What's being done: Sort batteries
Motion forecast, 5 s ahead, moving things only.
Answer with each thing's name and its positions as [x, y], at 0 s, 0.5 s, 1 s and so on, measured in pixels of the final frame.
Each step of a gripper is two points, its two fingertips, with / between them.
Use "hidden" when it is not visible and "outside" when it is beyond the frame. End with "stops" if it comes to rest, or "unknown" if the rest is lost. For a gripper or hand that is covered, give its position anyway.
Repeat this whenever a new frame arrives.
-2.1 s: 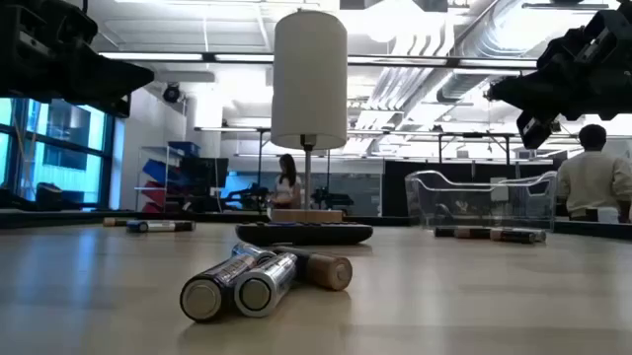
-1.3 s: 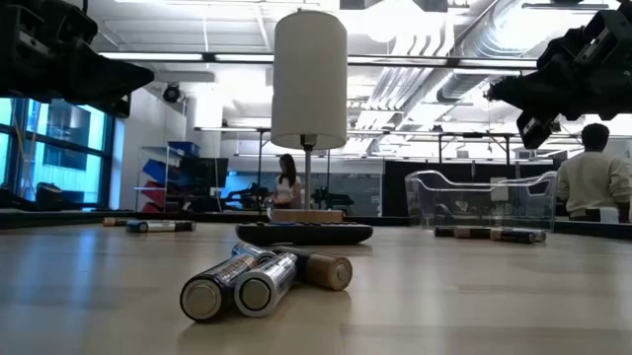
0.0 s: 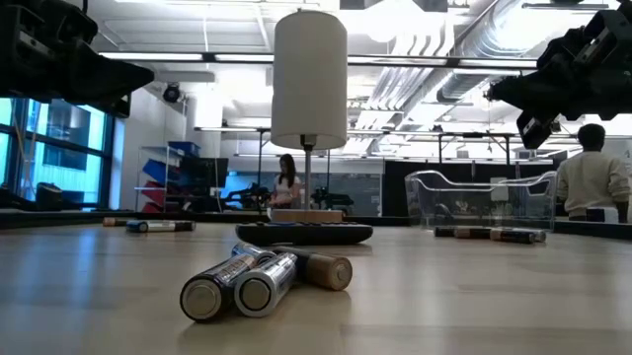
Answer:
black and copper battery: [512, 237] [512, 237] [512, 237] [512, 237] [512, 237] [512, 237] [502, 214] [461, 133] [474, 175] [477, 202] [479, 223]
robot's right gripper: [492, 94]/[492, 94] [485, 88]/[485, 88] [506, 33]/[506, 33] [498, 170]/[501, 173] [508, 213]/[519, 213] [510, 237]/[521, 236] [524, 244]/[527, 243] [453, 129]/[456, 130] [456, 160]/[471, 161] [453, 93]/[463, 110] outside

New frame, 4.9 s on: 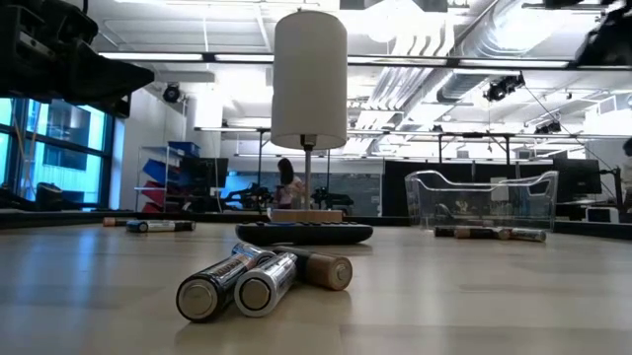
black and copper battery: hidden hidden hidden hidden [472, 149] [464, 221] stops
black and copper battery: [311, 268] [311, 268] [311, 268] [311, 268] [311, 268] [311, 268] [311, 268] [311, 268] [311, 268] [311, 267] [378, 205]
robot's right gripper: outside outside outside [540, 141]/[535, 143] [460, 141]/[463, 141] [431, 136]/[443, 141] [408, 49]/[411, 82] [404, 112]/[410, 143] [317, 203]/[341, 213] [342, 280]/[368, 273] [382, 144]/[384, 146]

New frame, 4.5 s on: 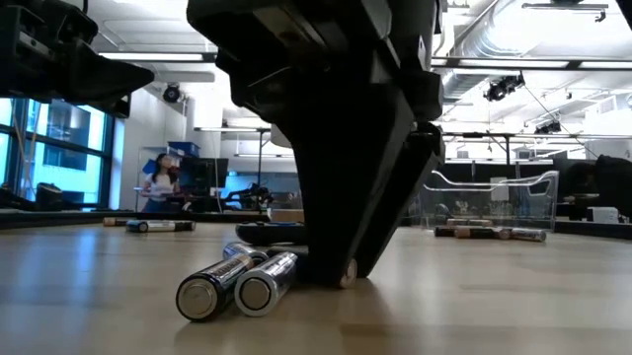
black and copper battery: [311, 267] [378, 205] [445, 143] [482, 147] [498, 194] [508, 223] stops
black and copper battery: [474, 233] [474, 233] [474, 233] [474, 233] [474, 233] [474, 233] [474, 233] [468, 223] [421, 152] [435, 143] [447, 202]
robot's right gripper: [342, 280]/[368, 273] [382, 144]/[384, 146] [466, 98]/[469, 98] [471, 160]/[477, 160] [428, 127]/[443, 136] [480, 169]/[478, 171] [473, 224]/[460, 220] [469, 242]/[458, 238] [407, 166]/[406, 166] [440, 142]/[442, 142] [442, 156]/[455, 158]

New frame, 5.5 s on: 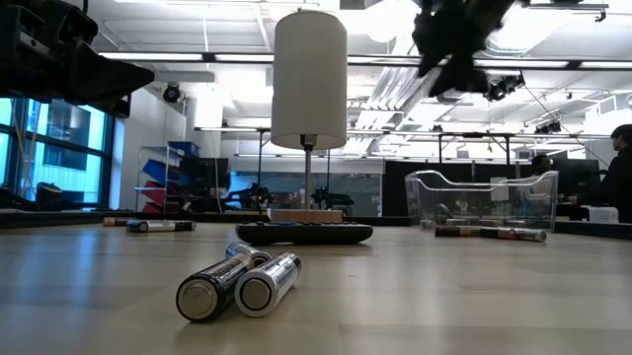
black and copper battery: hidden hidden hidden hidden hidden hidden [536, 136] [517, 172] [498, 208] [490, 223] [490, 223]
robot's right gripper: [425, 77]/[434, 96] outside outside outside outside outside [445, 89]/[449, 93] [462, 142]/[465, 142] [447, 155]/[464, 160] [384, 69]/[396, 90] [309, 26]/[352, 75]

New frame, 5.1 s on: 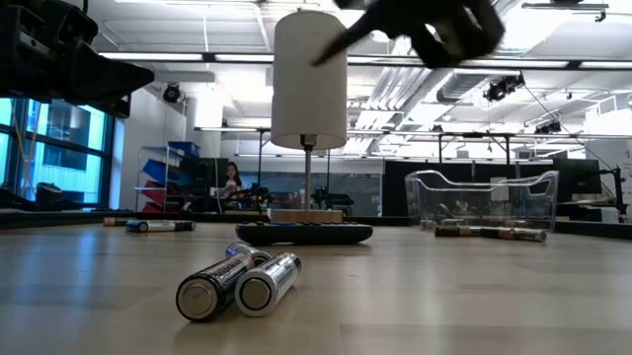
black and copper battery: [216, 287] [216, 287] [216, 287] [219, 287] [220, 287] [235, 285] [277, 281] [321, 277] [331, 131] [400, 60] [453, 106]
silver battery: [269, 284] [269, 284] [271, 283] [281, 282] [313, 283] [382, 287] [433, 290] [448, 291] [458, 292] stops
blue and silver battery: [249, 260] [249, 260] [249, 260] [249, 260] [249, 260] [249, 260] [256, 260] [271, 260] stops
robot's right gripper: [263, 4]/[314, 59] [118, 148]/[219, 203] [196, 215]/[279, 246] [168, 208]/[252, 242] [191, 251]/[276, 278] [233, 307]/[321, 323] [298, 307]/[359, 314] [359, 307]/[374, 306] [324, 106]/[335, 113] [407, 52]/[412, 53] [460, 90]/[463, 90]

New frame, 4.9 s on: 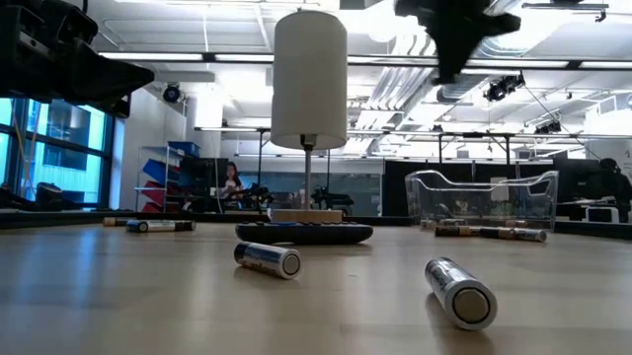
black and copper battery: [445, 80] [484, 213] [484, 222] stops
black and copper battery: [452, 232] [452, 232] [452, 232] [452, 232] [452, 232] [452, 232] [452, 232] [439, 211] [451, 139] [457, 173] [464, 207]
robot's right gripper: [451, 82]/[454, 82] [478, 140]/[482, 141] [451, 140]/[467, 148] [413, 87]/[422, 106] [440, 171]/[447, 178] [451, 214]/[445, 210] [449, 238]/[440, 232] [423, 213]/[422, 212] [443, 143]/[445, 141] [446, 156]/[465, 160] outside

